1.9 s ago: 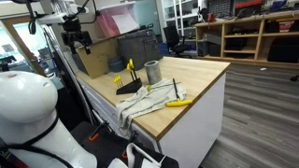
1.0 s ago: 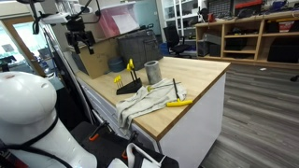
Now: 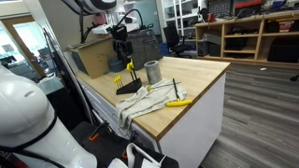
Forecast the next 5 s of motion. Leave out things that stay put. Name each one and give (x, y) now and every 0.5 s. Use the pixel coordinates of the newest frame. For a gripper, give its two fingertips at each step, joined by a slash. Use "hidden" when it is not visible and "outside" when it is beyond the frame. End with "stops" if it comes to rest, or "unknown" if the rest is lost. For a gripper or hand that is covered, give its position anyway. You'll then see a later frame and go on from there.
gripper: (129, 62)/(121, 60) (130, 63)/(122, 61) (145, 78)/(139, 75) (151, 89)/(148, 85) (156, 90)/(154, 85) (152, 85)/(150, 81) (153, 89)/(152, 84) (155, 93)/(155, 87) stops

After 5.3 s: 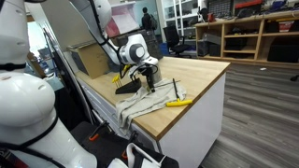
thin yellow T-handle hex key: (162, 85) (162, 85) (162, 85) (162, 85) (162, 85) (162, 85) (163, 83) (165, 74) (163, 77) (161, 93) (162, 99)
gripper: (154, 91)/(153, 88) (153, 91)/(152, 85) (152, 90)/(151, 84) (153, 87)/(152, 84) (153, 87)/(153, 85) (154, 89)/(154, 86) (155, 87)/(155, 87) (158, 75)/(158, 75) (154, 79)/(154, 78) (152, 96)/(152, 96) (156, 100)/(153, 99)

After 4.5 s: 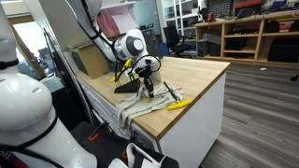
thin yellow T-handle hex key: (161, 94) (162, 99) (162, 100) (162, 100) (163, 101) (163, 101) (163, 101) (163, 99) (158, 90) (153, 82) (145, 73)
gripper: (153, 97)/(152, 96) (156, 100)/(153, 99) (157, 99)/(151, 98) (156, 106)/(151, 104) (158, 108)/(155, 107) (158, 107)/(155, 106) (160, 111)/(155, 110) (161, 111)/(159, 110) (159, 106)/(159, 106) (152, 92)/(151, 91) (137, 80)/(137, 80)

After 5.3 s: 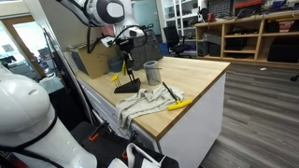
thin yellow T-handle hex key: (139, 68) (135, 57) (137, 53) (136, 53) (134, 54) (139, 60) (146, 61) (149, 60) (150, 60) (152, 61) (153, 63)
gray metal cylinder: (152, 73) (152, 73) (152, 73) (152, 73) (152, 73) (152, 73) (153, 73) (157, 72) stops
gripper: (130, 74)/(130, 74) (125, 64)/(125, 63) (127, 59)/(127, 58) (126, 55)/(126, 55) (123, 55)/(123, 54) (129, 59)/(129, 59) (137, 57)/(137, 57) (141, 56)/(141, 56) (142, 56)/(142, 56) (144, 57)/(145, 56) (158, 59)/(160, 55)

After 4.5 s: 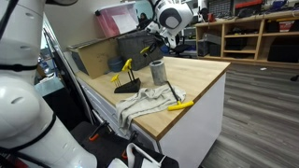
thin yellow T-handle hex key: (152, 61) (153, 64) (154, 67) stops
gripper: (145, 57)/(145, 56) (158, 59)/(161, 55) (161, 56)/(164, 49) (159, 45)/(158, 41) (154, 50)/(149, 50) (153, 55)/(147, 55) (153, 58)/(147, 58) (150, 61)/(146, 60) (144, 54)/(140, 53) (132, 62)/(128, 62) (133, 69)/(129, 71)

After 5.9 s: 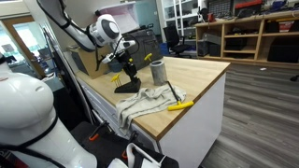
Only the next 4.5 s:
gripper: (137, 80)/(134, 80) (135, 81)/(130, 81) (134, 80)/(129, 77) (132, 91)/(129, 88) (130, 88)/(130, 88) (132, 92)/(131, 92) (134, 88)/(134, 88) (130, 88)/(130, 88) (130, 88)/(130, 88) (133, 92)/(133, 92)

